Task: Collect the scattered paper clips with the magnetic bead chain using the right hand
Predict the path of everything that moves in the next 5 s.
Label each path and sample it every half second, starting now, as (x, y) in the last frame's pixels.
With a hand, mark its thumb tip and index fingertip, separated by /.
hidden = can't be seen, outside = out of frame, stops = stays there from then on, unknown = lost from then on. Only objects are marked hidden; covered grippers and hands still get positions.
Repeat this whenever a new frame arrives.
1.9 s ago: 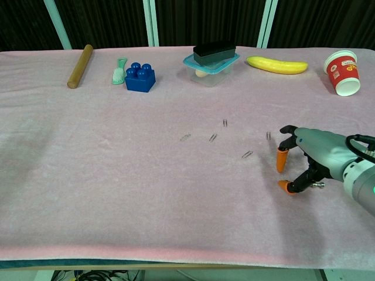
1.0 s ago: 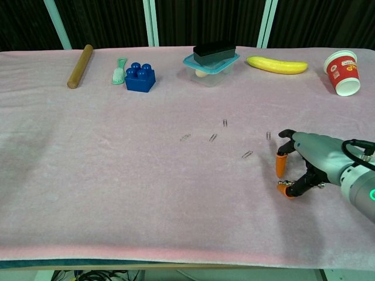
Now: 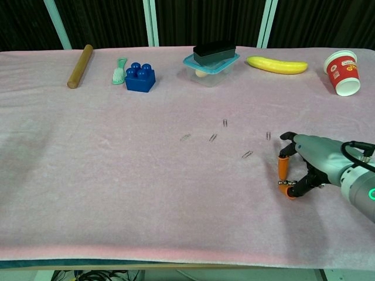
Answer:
magnetic bead chain: (302, 184) (302, 184) (302, 185) (302, 185) (302, 184) (302, 184) (297, 162) (271, 126) (242, 104) (223, 110) (223, 117)
right robot hand: (279, 186)/(282, 180) (279, 186)/(283, 182) (279, 187)/(283, 183) (279, 187)/(282, 183) (279, 186)/(282, 181) (279, 186)/(282, 181) (274, 161)/(277, 156) (254, 115)/(257, 111) (230, 86)/(234, 83) (211, 92)/(215, 90) (212, 100)/(216, 98)

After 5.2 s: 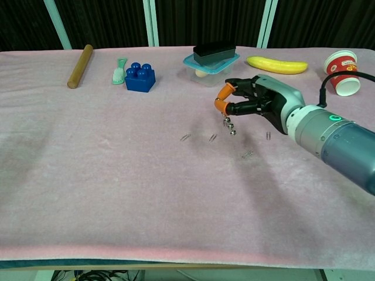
magnetic bead chain: (226, 118) (236, 122) (235, 132) (234, 136) (236, 137) (228, 128) (217, 120) (209, 122) (199, 118) (183, 116) (176, 121)
metal paper clip: (247, 155) (247, 155) (247, 155) (248, 154) (249, 149) (242, 140) (229, 133) (221, 136) (213, 129) (195, 129) (189, 133)
metal paper clip: (213, 138) (213, 138) (213, 138) (213, 138) (213, 138) (213, 138) (213, 138) (213, 138) (203, 134) (187, 133) (182, 136)
right robot hand: (216, 101)/(219, 99) (228, 106)/(231, 104) (227, 117)/(230, 115) (226, 121)/(229, 119) (227, 123)/(230, 121) (220, 114)/(223, 112) (208, 105)/(212, 103) (200, 109)/(204, 107) (188, 104)/(192, 102) (172, 102)/(176, 100) (165, 107)/(169, 104)

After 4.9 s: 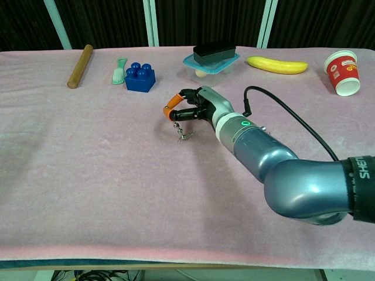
magnetic bead chain: (175, 123) (179, 111) (210, 99) (221, 103) (218, 106) (225, 103) (244, 105) (257, 115) (261, 120) (263, 120) (265, 116)
metal paper clip: (189, 135) (192, 124) (222, 111) (232, 115) (229, 118) (236, 116) (256, 118) (268, 127) (271, 132) (273, 132) (276, 128)
metal paper clip: (181, 138) (184, 127) (215, 114) (226, 118) (222, 121) (229, 119) (248, 122) (260, 130) (264, 134) (265, 134) (267, 131)
metal paper clip: (185, 138) (187, 126) (217, 114) (226, 119) (224, 121) (231, 119) (250, 122) (262, 130) (266, 135) (268, 134) (270, 131)
metal paper clip: hidden hidden (225, 123) (225, 123) (224, 122) (231, 120) (250, 122) (262, 131) (266, 136) (268, 136) (270, 132)
right robot hand: (164, 109)/(168, 107) (168, 98)/(173, 95) (201, 86)/(205, 83) (213, 90)/(217, 88) (210, 93)/(213, 90) (217, 89)/(220, 86) (236, 91)/(239, 88) (249, 100)/(253, 98) (253, 106)/(257, 103) (255, 106)/(259, 103) (258, 101)/(261, 99)

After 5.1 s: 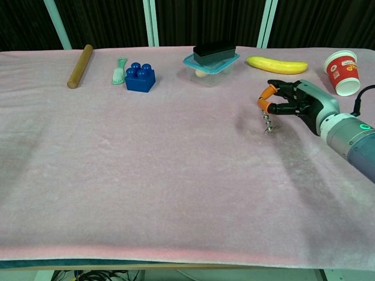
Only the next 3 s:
magnetic bead chain: (265, 115) (274, 126) (289, 133) (295, 138) (299, 143) (299, 146) (299, 146)
metal paper clip: (276, 128) (289, 133) (304, 136) (311, 132) (313, 135) stops
metal paper clip: (267, 131) (281, 138) (304, 140) (312, 139) (315, 142) stops
metal paper clip: (270, 131) (284, 138) (305, 139) (312, 138) (315, 140) stops
metal paper clip: (270, 132) (283, 139) (305, 140) (312, 139) (315, 142) stops
metal paper clip: (272, 131) (285, 136) (305, 138) (311, 135) (313, 138) stops
right robot hand: (258, 101)/(262, 98) (263, 115)/(266, 112) (274, 131)/(276, 126) (279, 140)/(280, 136) (283, 147)/(284, 142) (285, 147)/(269, 110) (345, 104)/(325, 47)

